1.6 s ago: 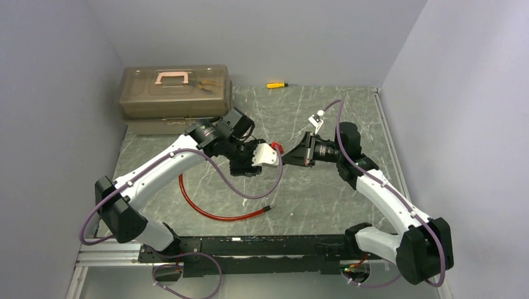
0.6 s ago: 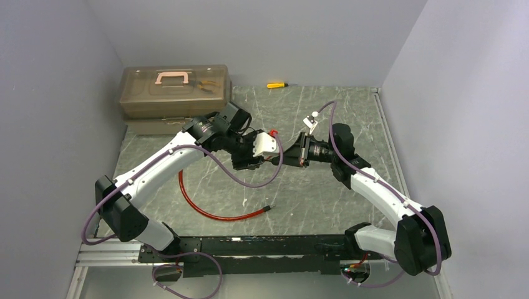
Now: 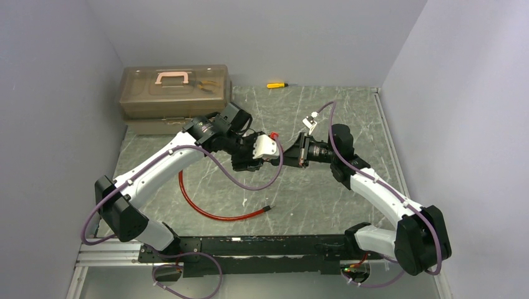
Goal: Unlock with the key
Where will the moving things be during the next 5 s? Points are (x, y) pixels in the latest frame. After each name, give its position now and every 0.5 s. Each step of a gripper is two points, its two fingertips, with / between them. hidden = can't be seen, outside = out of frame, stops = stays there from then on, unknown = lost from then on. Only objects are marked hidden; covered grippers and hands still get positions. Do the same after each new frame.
black padlock: (249, 164) (247, 172) (245, 179) (244, 184) (246, 184) (249, 181) stops
small key with black head: (271, 161) (277, 168) (280, 175) (276, 182) (276, 186) (279, 188) (271, 188) stops
robot's left gripper: (256, 155)/(255, 170) (260, 163)/(256, 177) (260, 175)/(252, 189) (261, 180)/(251, 193) stops
robot's right gripper: (274, 160)/(274, 160) (280, 165)/(280, 165) (286, 172)/(287, 172) (283, 181)/(283, 181) (277, 187)/(277, 187) (284, 188)/(284, 188) (275, 188)/(275, 188) (273, 189)/(273, 189) (273, 188)/(274, 188) stops

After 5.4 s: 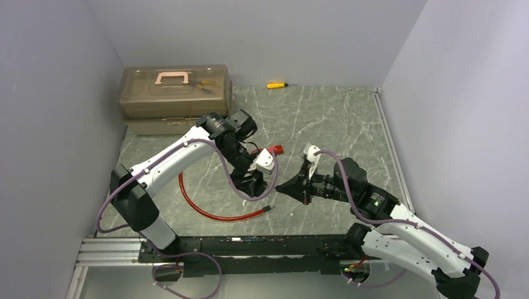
black padlock: (252, 185) (252, 185) (252, 185) (252, 185) (252, 185) (252, 185) (252, 184) (252, 183) (247, 172) (246, 166) (246, 163)
small key with black head: (275, 188) (275, 190) (274, 193) (273, 192) (272, 191) (273, 191) (275, 190) (277, 189) (276, 182) (278, 171) (274, 171)
robot's left gripper: (261, 184)/(254, 196) (261, 184)/(254, 196) (261, 184)/(254, 196) (262, 184)/(255, 196) (262, 184)/(255, 196) (262, 184)/(255, 196) (263, 182)/(256, 195) (262, 182)/(255, 194) (255, 171)/(250, 183) (254, 160)/(250, 173) (255, 158)/(252, 171)
robot's right gripper: (279, 188)/(279, 187) (277, 192)/(277, 192) (277, 193)/(277, 193) (277, 191)/(277, 191) (276, 191)/(277, 190) (275, 190)/(276, 190) (278, 186)/(278, 185) (282, 188)/(282, 188) (280, 182)/(280, 182) (278, 169)/(278, 169) (274, 169)/(274, 169)

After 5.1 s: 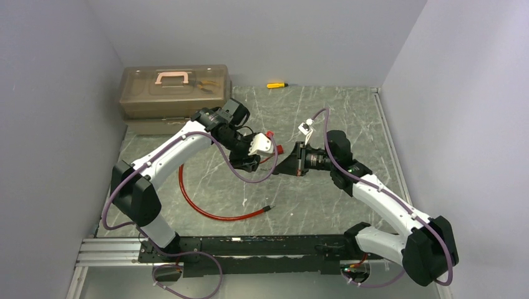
small key with black head: (274, 171) (271, 169) (269, 168) (267, 167) (267, 165) stops
robot's right gripper: (274, 169)/(274, 169) (272, 168)/(273, 168) (273, 167)/(273, 167) (271, 167)/(272, 167) (271, 165)/(271, 165) stops

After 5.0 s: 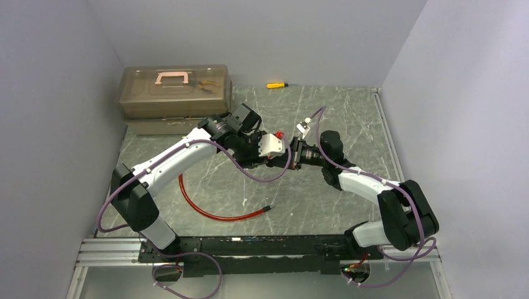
black padlock: (254, 159) (254, 160) (255, 160) (255, 164) (256, 169) (259, 170) (262, 170) (265, 169) (267, 173) (264, 179) (248, 185)
robot's left gripper: (254, 154)/(254, 167) (252, 153)/(252, 167) (252, 154)/(251, 168) (254, 153)/(252, 167) (257, 161)/(251, 175) (262, 168)/(254, 181) (266, 167)/(260, 181) (269, 163)/(266, 178) (269, 162)/(269, 177) (256, 161)/(258, 183) (255, 178)/(254, 198)
robot's right gripper: (268, 163)/(268, 163) (265, 162)/(266, 162) (264, 164)/(264, 164) (262, 170)/(262, 170) (264, 178)/(264, 178) (264, 179)/(264, 179) (265, 173)/(269, 175) (265, 167)/(270, 168) (268, 167)/(271, 168) (270, 175)/(273, 175) (252, 179)/(253, 175)

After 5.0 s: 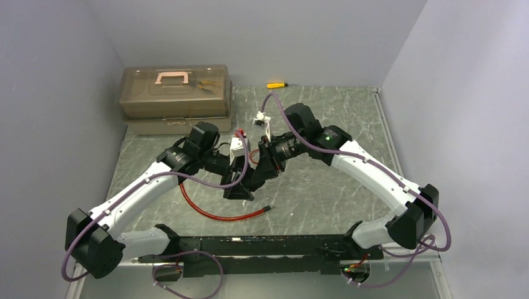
black padlock: (247, 185) (246, 184) (240, 177) (229, 162) (219, 148) (229, 154) (234, 159) (235, 163) (234, 164) (232, 162) (232, 156)
small key with black head: hidden hidden hidden hidden (231, 149) (239, 152) (243, 155) (244, 158) (244, 158) (243, 155) (243, 151)
robot's left gripper: (255, 178)/(254, 198) (255, 187)/(252, 198) (255, 187)/(254, 193) (256, 154)/(255, 161) (235, 146)/(236, 155) (239, 156)/(240, 163) (241, 165)/(241, 172) (242, 166)/(242, 173) (242, 166)/(243, 172) (236, 165)/(237, 172) (232, 158)/(234, 164)
robot's right gripper: (252, 180)/(253, 176) (250, 182)/(252, 178) (243, 179)/(248, 167) (272, 142)/(281, 118) (266, 141)/(276, 123) (266, 143)/(274, 124) (250, 155)/(255, 136) (240, 160)/(242, 148) (241, 156)/(241, 155) (239, 157)/(240, 156) (239, 151)/(240, 150)

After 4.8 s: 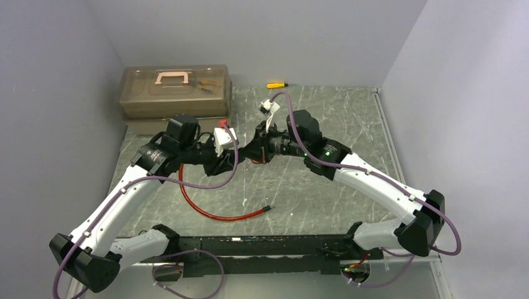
black padlock: (230, 159) (236, 153) (240, 158) (240, 159) (244, 158) (245, 158) (245, 158) (257, 150) (269, 141) (274, 152) (278, 168)
small key with black head: (241, 153) (245, 148) (249, 152) (249, 152) (252, 150) (253, 149) (252, 149) (255, 148) (258, 146) (261, 158) (265, 174)
robot's left gripper: (233, 160)/(235, 166) (238, 156)/(239, 163) (245, 162)/(245, 169) (245, 164)/(245, 171) (238, 156)/(240, 180) (237, 160)/(240, 179) (241, 172)/(241, 176) (237, 157)/(238, 160) (243, 151)/(240, 174) (219, 119)/(231, 145) (197, 127)/(215, 147)
robot's right gripper: (240, 153)/(240, 152) (241, 165)/(251, 153) (246, 169)/(251, 154) (243, 163)/(245, 158) (247, 162)/(250, 157) (248, 160)/(251, 155) (247, 160)/(249, 156) (249, 152)/(253, 150) (262, 143)/(266, 143) (278, 164)/(282, 165) (276, 177)/(280, 178)

